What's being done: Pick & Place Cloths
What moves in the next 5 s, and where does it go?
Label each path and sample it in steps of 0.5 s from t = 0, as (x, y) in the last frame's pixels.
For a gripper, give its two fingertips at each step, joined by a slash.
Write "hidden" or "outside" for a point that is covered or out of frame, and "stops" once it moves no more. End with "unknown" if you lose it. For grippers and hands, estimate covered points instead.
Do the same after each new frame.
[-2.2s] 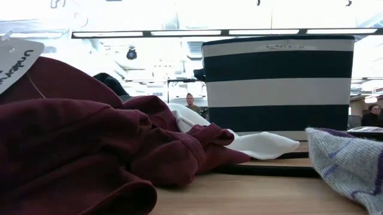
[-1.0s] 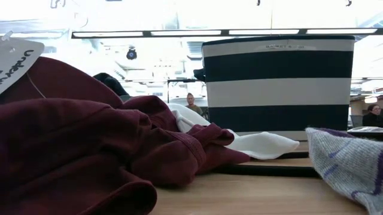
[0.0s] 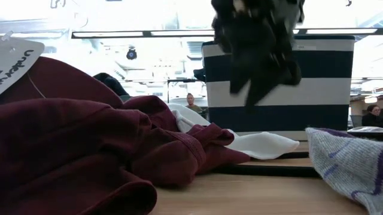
white sock: (233, 135) (233, 135) (218, 115) (193, 81) (181, 67) (166, 37) (175, 12) (177, 5) hidden hidden hidden
robot's right gripper: (232, 93)/(245, 106) (231, 151)/(243, 157) (217, 114)/(217, 114) (198, 39)/(198, 39) outside outside outside outside outside outside outside

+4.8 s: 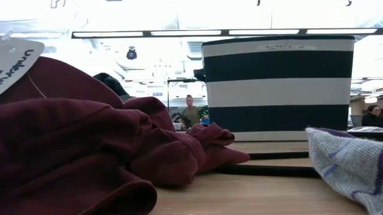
maroon garment: (99, 143) (99, 143) (99, 143) (99, 143) (99, 143) (134, 109) (170, 75) (195, 44) (177, 27) (158, 11) (135, 8)
robot's right gripper: outside outside outside (171, 30)/(184, 55) (162, 111)/(179, 127) (171, 144)/(172, 145) outside outside outside outside outside

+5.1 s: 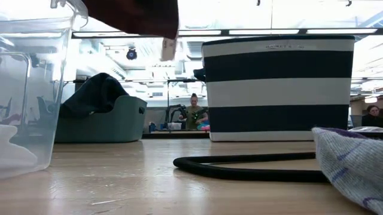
maroon garment: (129, 7) (87, 25) (88, 33) (89, 40) (95, 66) (93, 86) (94, 91) stops
robot's left gripper: outside outside outside (117, 8)/(117, 7) (120, 56)/(120, 56) (108, 100)/(108, 100) (109, 82)/(113, 83) (118, 38)/(128, 27) outside outside outside
robot's right gripper: outside outside outside outside outside outside outside outside (309, 7)/(297, 45) (350, 120)/(337, 138) (353, 141)/(344, 153)

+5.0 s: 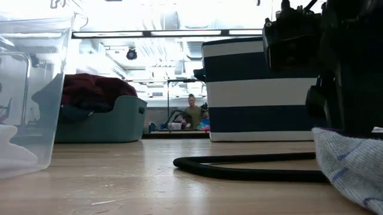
grey and purple sock: (359, 167) (282, 113) (205, 59) hidden hidden hidden hidden hidden hidden hidden hidden
robot's right gripper: (353, 141)/(344, 153) (338, 148)/(338, 148) (231, 2)/(231, 3) outside outside outside outside outside (363, 15)/(350, 40) outside outside

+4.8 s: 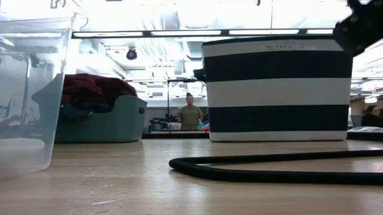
off-white sock: hidden hidden hidden hidden (215, 31) (168, 15) (233, 10) (180, 5) hidden hidden hidden

